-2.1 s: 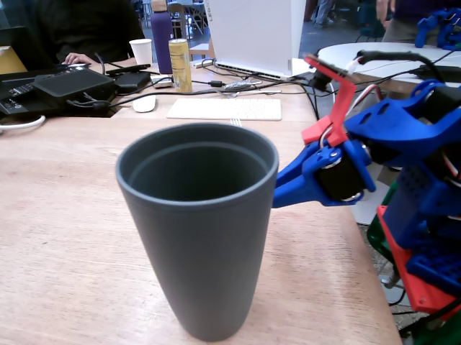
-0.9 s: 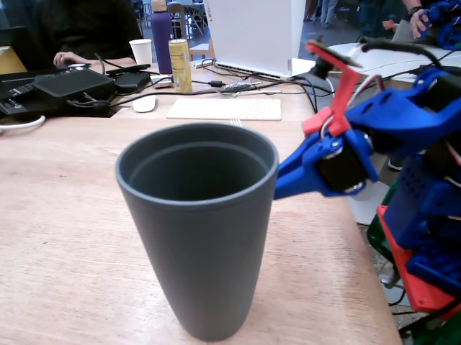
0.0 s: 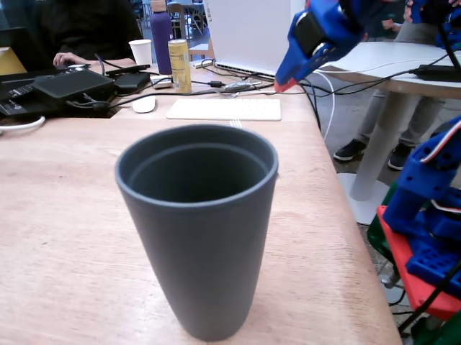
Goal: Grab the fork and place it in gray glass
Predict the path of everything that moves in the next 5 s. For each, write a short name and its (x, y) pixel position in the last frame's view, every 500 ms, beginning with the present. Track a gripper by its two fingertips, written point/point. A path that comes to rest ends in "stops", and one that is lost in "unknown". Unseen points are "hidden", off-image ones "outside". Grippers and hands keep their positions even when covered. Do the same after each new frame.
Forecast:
metal fork with taped handle: (255, 146) (255, 146) (255, 146) (255, 146) (255, 146) (255, 146) (255, 146) (255, 146) (255, 146) (261, 146) (269, 110)
gripper: (272, 87)/(272, 87) (241, 101)/(241, 101) (261, 117)/(261, 117) (259, 120)/(259, 120) (256, 121)/(256, 121) (253, 122)/(286, 123) (258, 139)/(291, 138) (251, 137)/(284, 136) (269, 151)/(303, 148) (269, 153)/(298, 150) (269, 153)/(274, 152)

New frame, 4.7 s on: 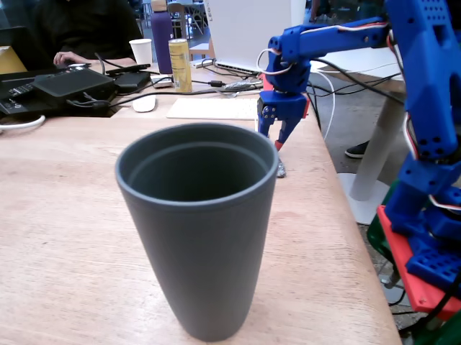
metal fork with taped handle: (269, 146) (269, 87) (269, 53) (236, 63) (167, 81) (121, 57) (77, 24) (67, 26) (80, 44) (93, 62) (118, 159)
gray glass: (199, 226) (199, 226) (199, 226) (199, 226) (199, 226) (199, 226) (199, 226) (199, 226) (199, 226) (199, 226) (198, 244)
gripper: (269, 153)/(274, 152) (264, 130)/(269, 130) (268, 39)/(273, 39) (234, 79)/(239, 78) (183, 107)/(187, 105) (134, 95)/(139, 92) outside outside (80, 56)/(85, 54) (145, 127)/(144, 119) (130, 138)/(130, 130)

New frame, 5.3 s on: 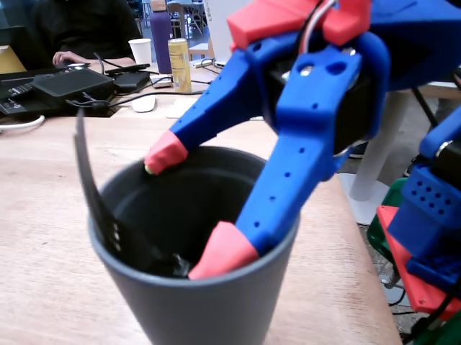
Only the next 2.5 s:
gripper: (160, 183)/(146, 122) (141, 34)/(137, 0) outside (174, 56)/(193, 49) (232, 177)/(232, 177) (259, 207)/(259, 207)

